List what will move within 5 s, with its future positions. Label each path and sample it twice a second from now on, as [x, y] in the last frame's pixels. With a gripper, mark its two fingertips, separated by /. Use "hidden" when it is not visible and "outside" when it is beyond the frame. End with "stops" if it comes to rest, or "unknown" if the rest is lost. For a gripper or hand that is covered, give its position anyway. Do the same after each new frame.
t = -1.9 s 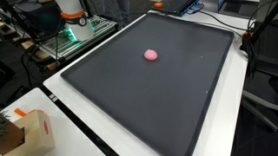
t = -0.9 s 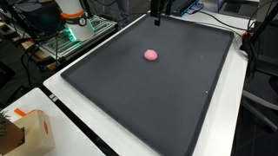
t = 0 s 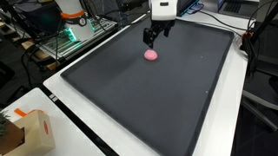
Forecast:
gripper: [151, 47]/[165, 37] [144, 54]/[161, 46] [134, 58]/[153, 54] [133, 61]/[151, 58] [138, 61]/[155, 55] [147, 57]/[161, 48] [155, 51]/[163, 40] [162, 48]/[164, 38] [167, 45]/[162, 36] [169, 45]/[160, 36] [168, 46]/[160, 37]

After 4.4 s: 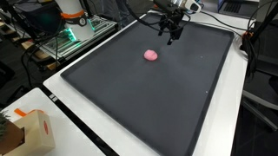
gripper: [169, 45]/[160, 36] [169, 46]/[160, 37] [167, 46]/[162, 36] [164, 43]/[165, 32] [164, 42]/[166, 32] [151, 50]/[155, 39] [149, 55]/[154, 44] [147, 57]/[152, 47] [148, 56]/[150, 52] [149, 54]/[150, 53] [150, 53]/[150, 53]

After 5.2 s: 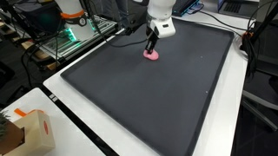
gripper: [150, 53]/[150, 53] [149, 55]/[151, 52] [148, 57]/[153, 47] [154, 55]/[159, 44] [164, 49]/[162, 40] [169, 50]/[163, 40] [170, 52]/[163, 43] [168, 52]/[161, 42] [168, 51]/[161, 42] [168, 52]/[162, 42] [167, 54]/[165, 43]

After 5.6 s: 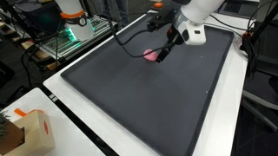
gripper: [158, 62]/[165, 51] [149, 63]/[162, 54] [141, 63]/[159, 58] [136, 60]/[154, 58] [132, 57]/[150, 57] [131, 57]/[147, 58] [129, 58]/[146, 59] [130, 57]/[147, 58] [137, 56]/[154, 55] [145, 57]/[161, 52] [155, 57]/[167, 49]

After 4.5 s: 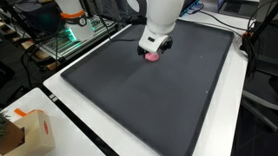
gripper: [144, 56]/[160, 53] [155, 57]/[167, 49] [162, 55]/[168, 44] [169, 48]/[169, 36] [172, 43]/[171, 31] [171, 46]/[173, 34] [158, 52]/[168, 43] [149, 49]/[164, 44] [144, 51]/[160, 49] [142, 54]/[154, 53] [147, 54]/[150, 54]

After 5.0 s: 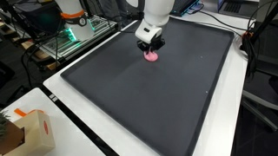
gripper: [147, 54]/[150, 54] [148, 54]/[149, 54] [147, 54]/[150, 54] [142, 53]/[154, 52] [142, 49]/[158, 48] [142, 52]/[159, 52] [138, 58]/[156, 59] [135, 61]/[152, 64] [134, 62]/[150, 65] [136, 63]/[152, 65] [139, 64]/[157, 64]

